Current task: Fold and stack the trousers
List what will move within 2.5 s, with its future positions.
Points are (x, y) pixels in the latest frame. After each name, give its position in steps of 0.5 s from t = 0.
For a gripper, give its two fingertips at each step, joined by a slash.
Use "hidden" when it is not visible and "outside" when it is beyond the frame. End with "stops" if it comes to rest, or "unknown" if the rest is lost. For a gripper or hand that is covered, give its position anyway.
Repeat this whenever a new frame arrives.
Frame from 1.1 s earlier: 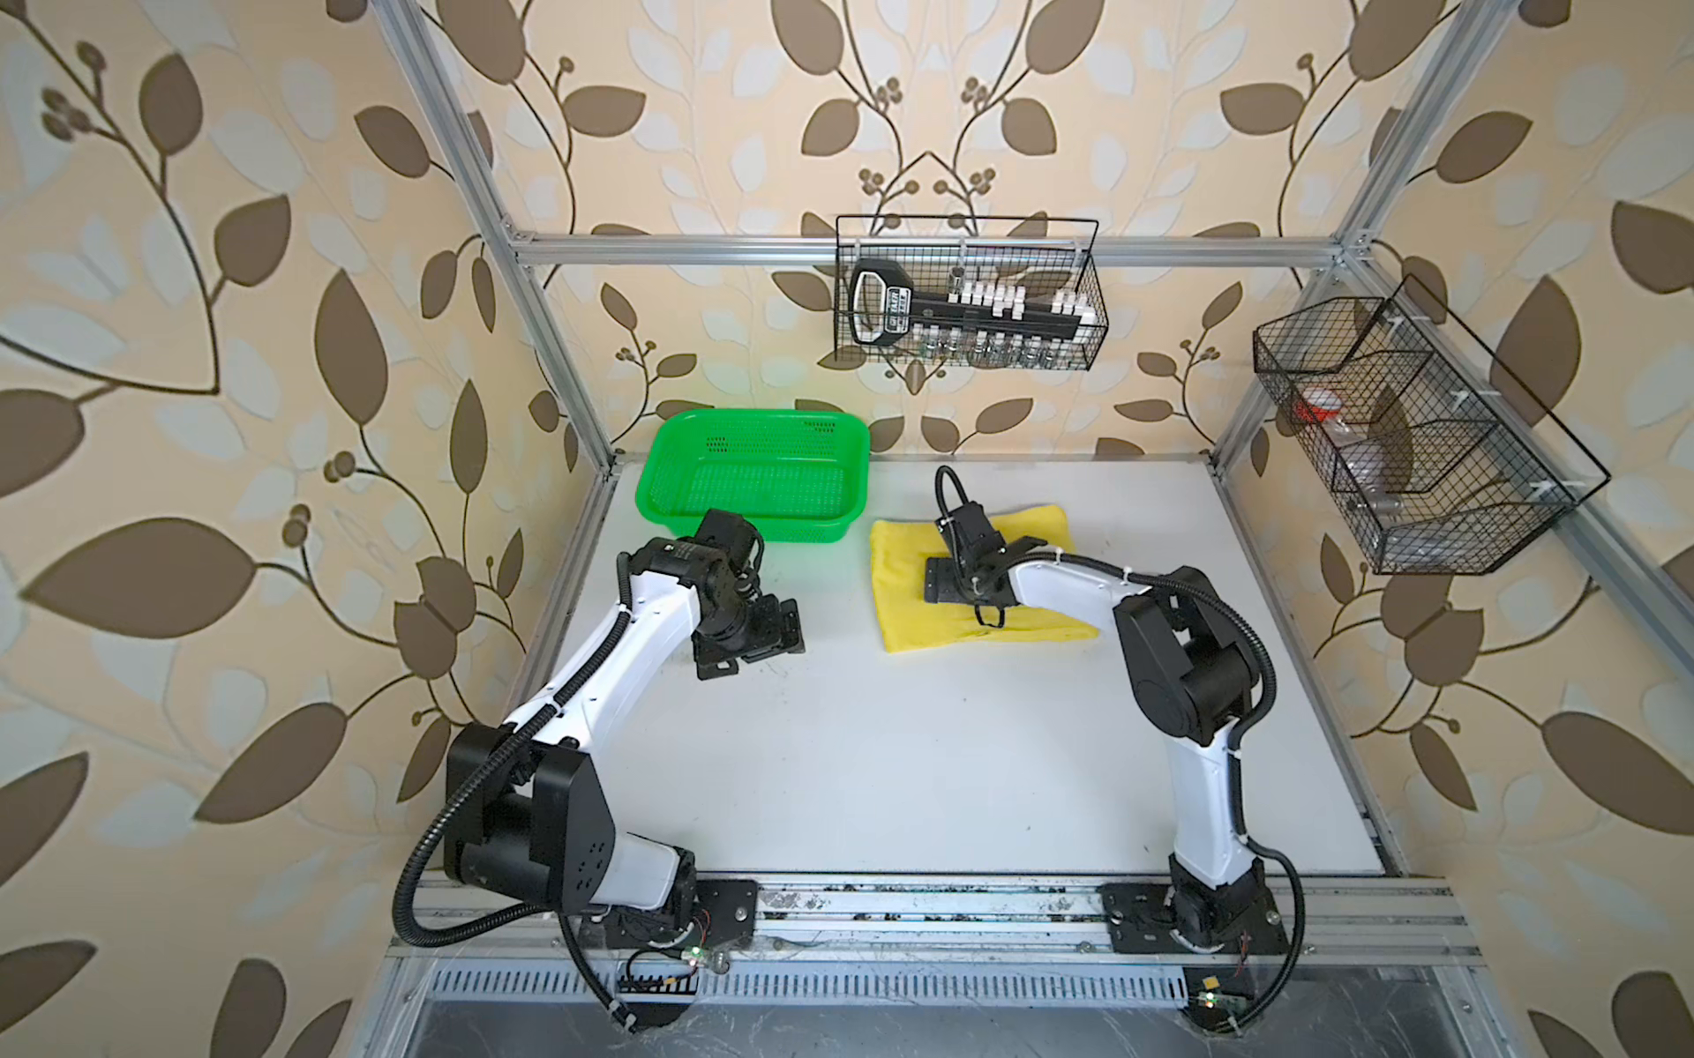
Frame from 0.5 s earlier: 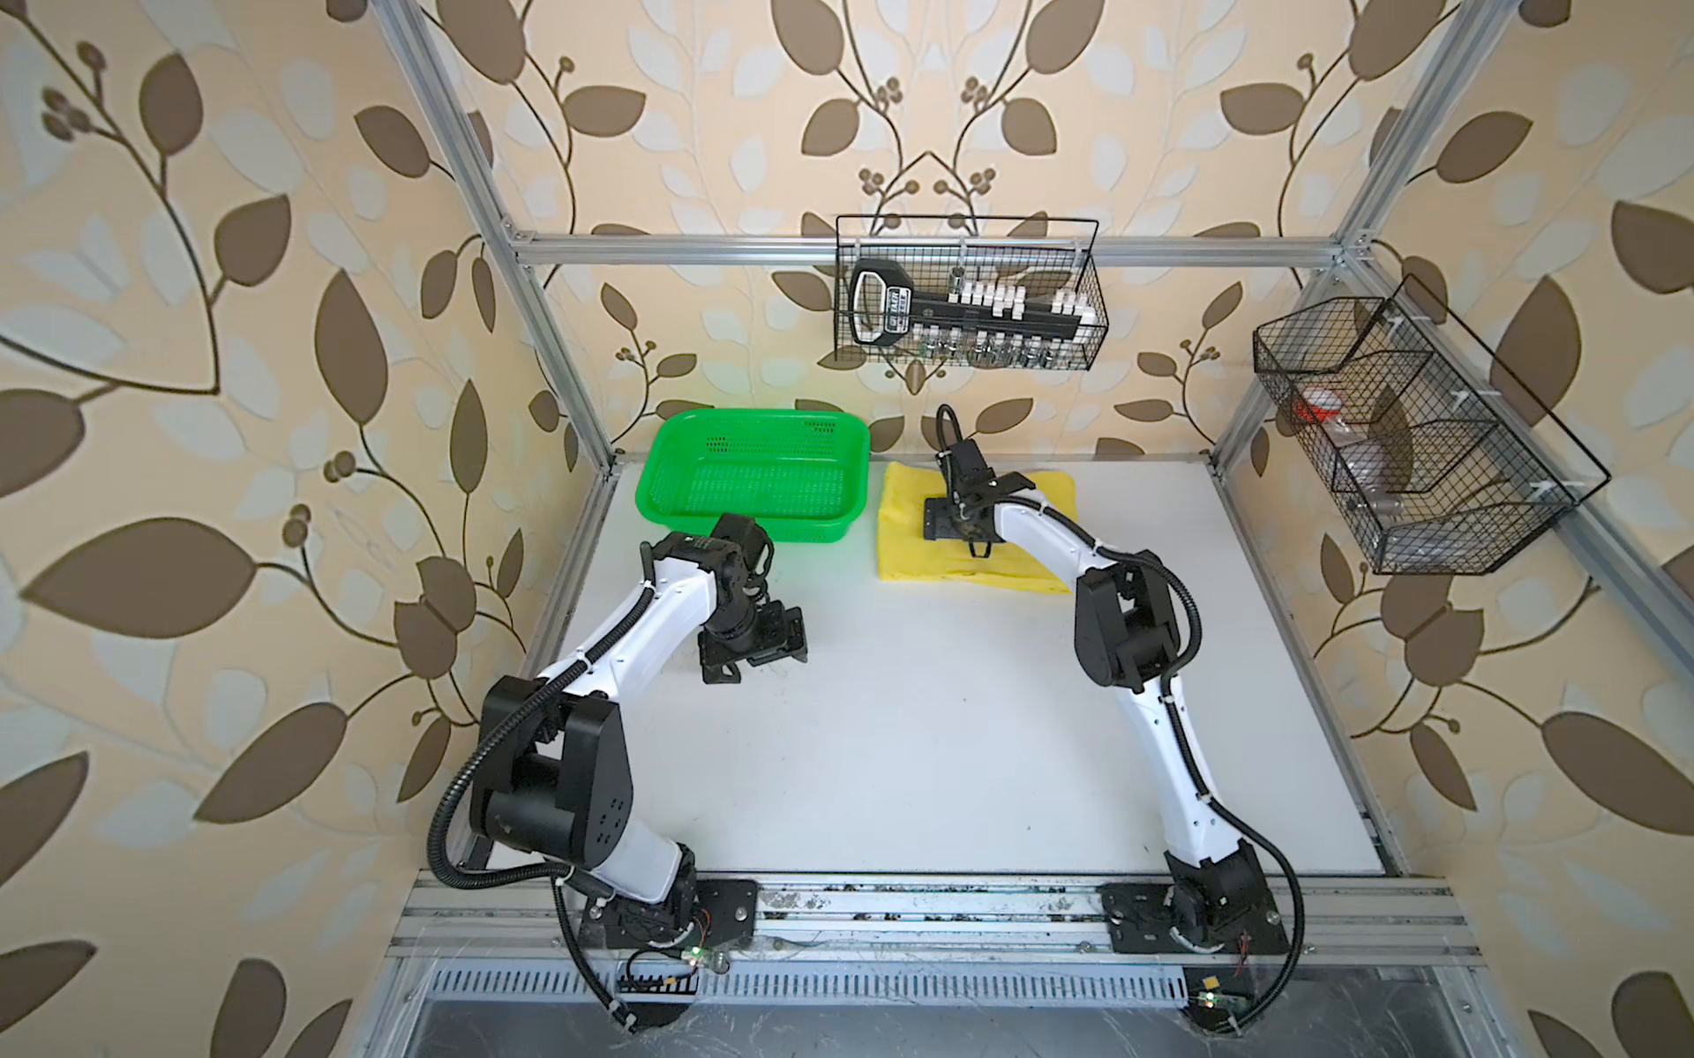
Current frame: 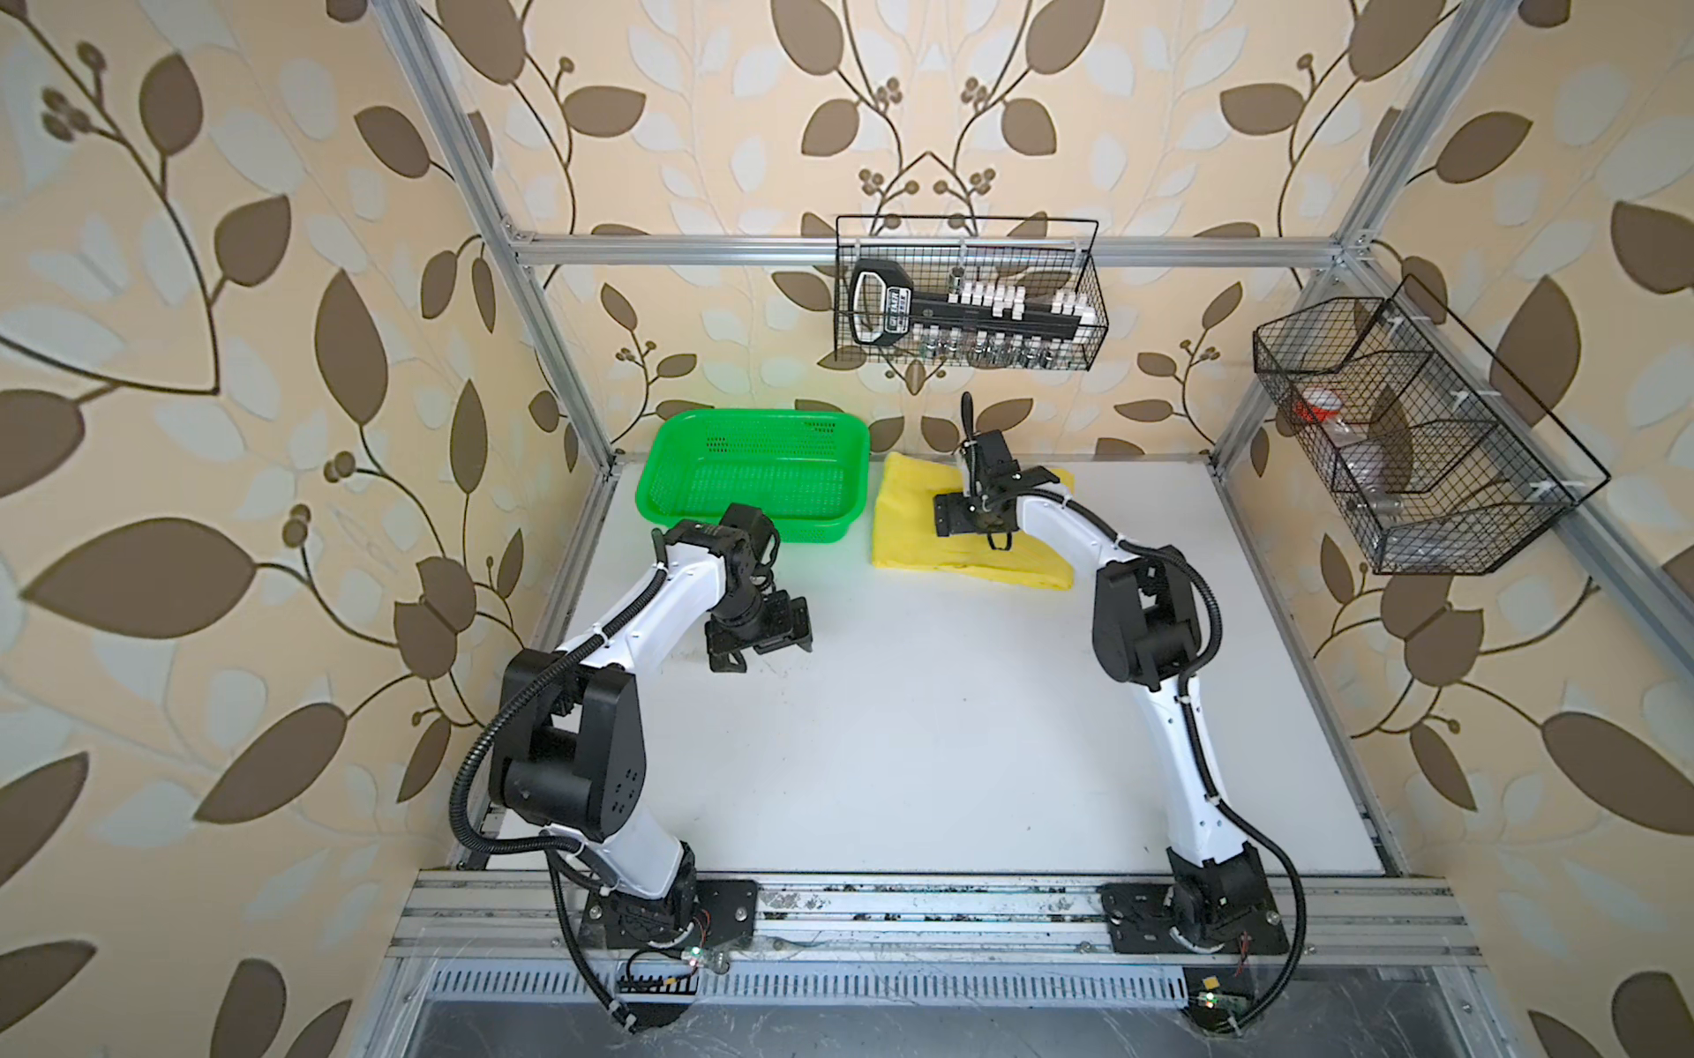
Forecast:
robot's left gripper: (749, 667)/(809, 649) (751, 664)/(811, 645) (753, 658)/(814, 639) (719, 619)/(778, 605) (671, 635)/(735, 628) (675, 623)/(736, 616)
robot's right gripper: (939, 518)/(987, 516) (990, 568)/(1041, 569) (983, 546)/(1031, 550) (1028, 560)/(1084, 568) (1096, 605)/(1163, 610) (1097, 624)/(1164, 624)

